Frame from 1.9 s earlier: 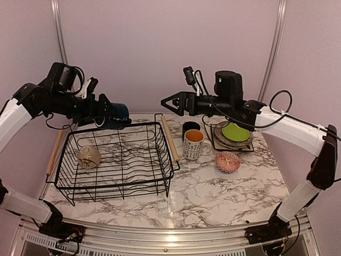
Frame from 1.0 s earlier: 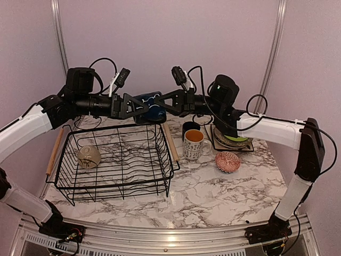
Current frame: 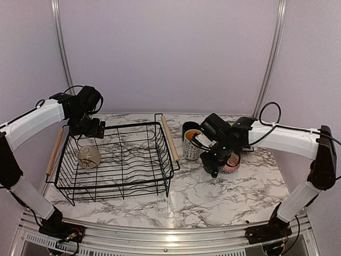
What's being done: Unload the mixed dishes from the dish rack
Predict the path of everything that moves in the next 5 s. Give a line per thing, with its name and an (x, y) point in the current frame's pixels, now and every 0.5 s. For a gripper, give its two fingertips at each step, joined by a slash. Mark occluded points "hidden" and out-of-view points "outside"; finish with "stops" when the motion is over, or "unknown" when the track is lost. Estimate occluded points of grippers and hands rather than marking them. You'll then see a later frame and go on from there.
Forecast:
dark blue mug: (213, 163) (208, 166) (204, 169) stops
beige ceramic bowl: (89, 157) (89, 157) (89, 157) (89, 157) (97, 160) (108, 164) (109, 165) (116, 165) (127, 164) (134, 163) (136, 163)
robot's left gripper: (80, 133)/(101, 135) (77, 136)/(98, 138) (80, 142)/(100, 146) (78, 145)/(97, 149) (89, 150)/(105, 150) (86, 145)/(105, 141) (87, 159)/(102, 154) (103, 163)/(115, 156) (113, 161)/(121, 154) (114, 166)/(125, 158) (115, 165)/(127, 156)
robot's right gripper: (206, 164)/(207, 164) (196, 167)/(196, 167) (194, 172)/(198, 170) (191, 161)/(207, 151) (161, 109)/(181, 103) (116, 133)/(131, 128) (110, 146)/(124, 141) (117, 148)/(131, 143) (121, 143)/(135, 140) (128, 157)/(145, 152) (134, 158)/(146, 158)

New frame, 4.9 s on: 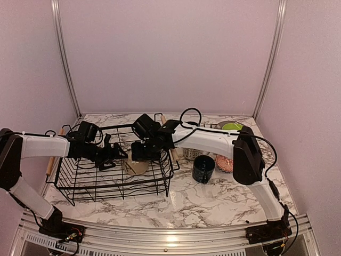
beige ceramic bowl: (136, 163) (136, 163) (138, 163) (139, 162) (139, 161) (139, 160) (134, 151) (128, 146) (126, 139) (126, 133) (125, 125)
robot's left gripper: (115, 165)/(127, 156) (116, 165)/(128, 154) (122, 168)/(133, 156) (129, 167)/(137, 155) (128, 167)/(132, 155) (127, 163)/(132, 152) (121, 152)/(127, 142) (117, 150)/(122, 139) (114, 141)/(118, 127) (115, 142)/(117, 125) (114, 133)/(114, 114)
robot's right gripper: (133, 158)/(147, 158) (141, 153)/(144, 153) (146, 153)/(148, 153) (146, 152)/(148, 153) (144, 153)/(148, 153) (138, 152)/(152, 152) (134, 144)/(152, 142) (127, 132)/(142, 130) (140, 137)/(150, 112) (143, 138)/(144, 114) (141, 132)/(142, 110)

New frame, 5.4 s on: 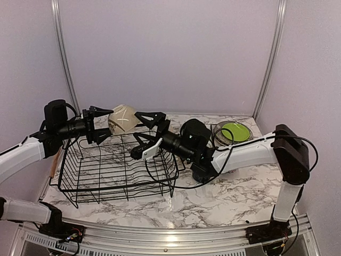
beige ceramic bowl: (124, 119) (122, 117) (120, 115) (119, 116) (119, 114) (136, 119) (175, 143) (215, 168) (224, 183) (232, 157) (231, 154)
black wire dish rack: (117, 160) (117, 159) (110, 157) stops
robot's left gripper: (114, 131)/(112, 112) (113, 129)/(111, 110) (112, 128)/(109, 108) (111, 129)/(108, 107) (108, 132)/(105, 107) (96, 124)/(96, 102) (90, 117)/(99, 102) (93, 116)/(104, 103) (92, 117)/(102, 104) stops
robot's right gripper: (134, 134)/(137, 115) (125, 119)/(129, 109) (121, 113)/(122, 110) (121, 111)/(122, 109) (120, 108)/(121, 107) (129, 97)/(130, 96) (179, 73)/(180, 72) (221, 163)/(222, 162) (231, 193)/(232, 194) (241, 160)/(242, 160) (239, 155)/(240, 155)

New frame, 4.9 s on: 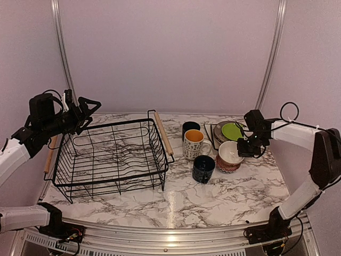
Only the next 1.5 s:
robot's left gripper: (91, 119)/(100, 104) (91, 117)/(100, 103) (82, 96)/(93, 83) (33, 72)/(45, 60)
robot's right gripper: (239, 155)/(240, 155) (237, 156)/(241, 156) (245, 125)/(262, 128) (305, 72)/(322, 80)

